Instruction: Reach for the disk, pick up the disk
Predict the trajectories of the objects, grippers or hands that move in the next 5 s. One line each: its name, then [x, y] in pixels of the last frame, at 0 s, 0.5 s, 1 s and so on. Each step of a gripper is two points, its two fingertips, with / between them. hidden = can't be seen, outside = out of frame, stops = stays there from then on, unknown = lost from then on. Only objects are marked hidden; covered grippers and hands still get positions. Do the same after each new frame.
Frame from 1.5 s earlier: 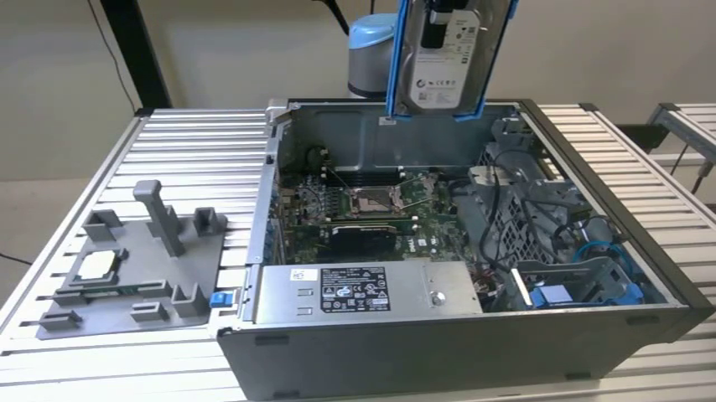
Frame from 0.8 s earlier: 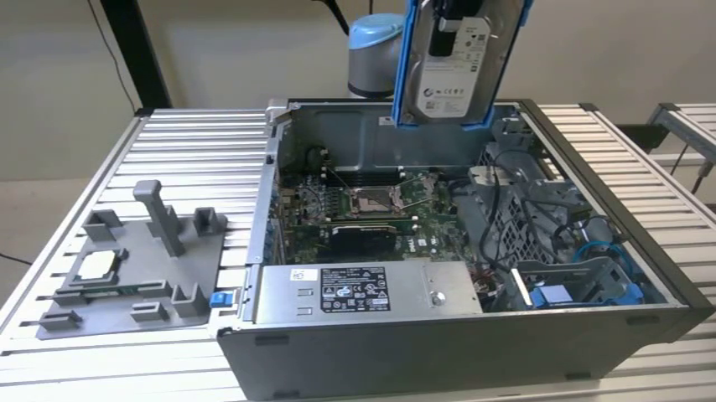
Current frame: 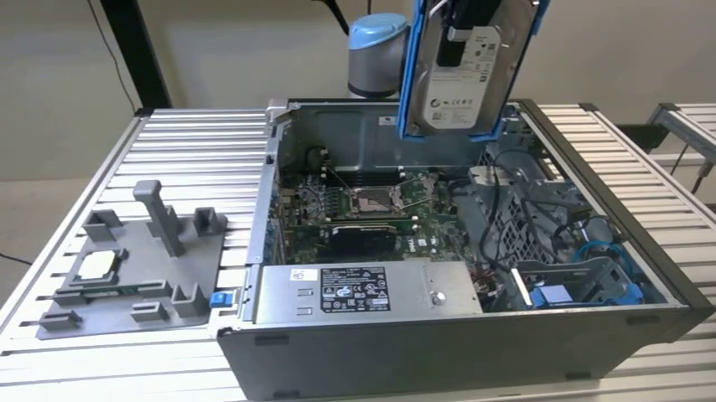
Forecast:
hard disk in blue caddy: [467, 65] [474, 72] [481, 79] [488, 87] [496, 95] [503, 103] [511, 112] [518, 121] [519, 124] [526, 126] [535, 127]
gripper: [441, 61]/[441, 61] [447, 68]/[447, 68] [453, 76]/[453, 76] [459, 84]/[459, 84] [466, 93]/[466, 93] [472, 102]/[472, 102] [479, 113]/[479, 113] [483, 121]/[483, 121] [483, 125]/[483, 125] [488, 127]/[488, 127] [499, 128]/[499, 128]

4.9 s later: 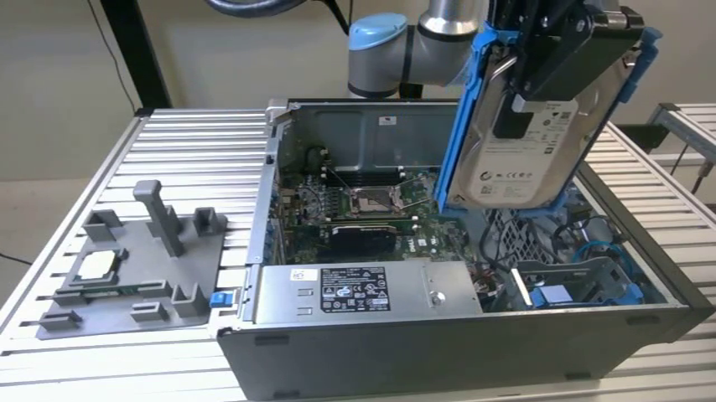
hard disk in blue caddy: [534, 127] [538, 128] [543, 129] [546, 130] [548, 130] [550, 130] [554, 132] [560, 135] [566, 137] [571, 140] [579, 144]
gripper: [498, 127]/[498, 127] [503, 128]/[503, 128] [506, 129]/[506, 129] [507, 129]/[507, 129] [509, 129]/[509, 129] [513, 129]/[513, 129] [514, 129]/[514, 129] [514, 129]/[514, 129] [514, 129]/[514, 129] [523, 135]/[523, 135] [540, 144]/[540, 144]

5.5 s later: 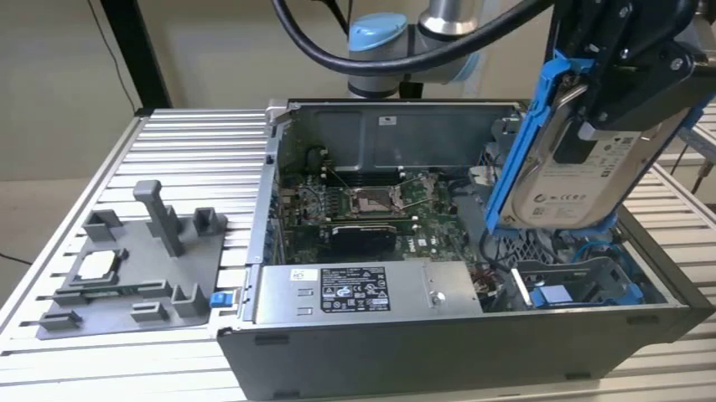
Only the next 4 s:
hard disk in blue caddy: [599, 152] [621, 158] [640, 164] [656, 168] [661, 172] [663, 177] [674, 184] [682, 194] [681, 195]
gripper: [558, 152]/[558, 152] [577, 157]/[577, 157] [594, 162]/[594, 162] [611, 168]/[611, 168] [618, 173]/[618, 173] [617, 177]/[617, 177] [628, 182]/[628, 182] [636, 192]/[636, 192] [634, 193]/[634, 193]

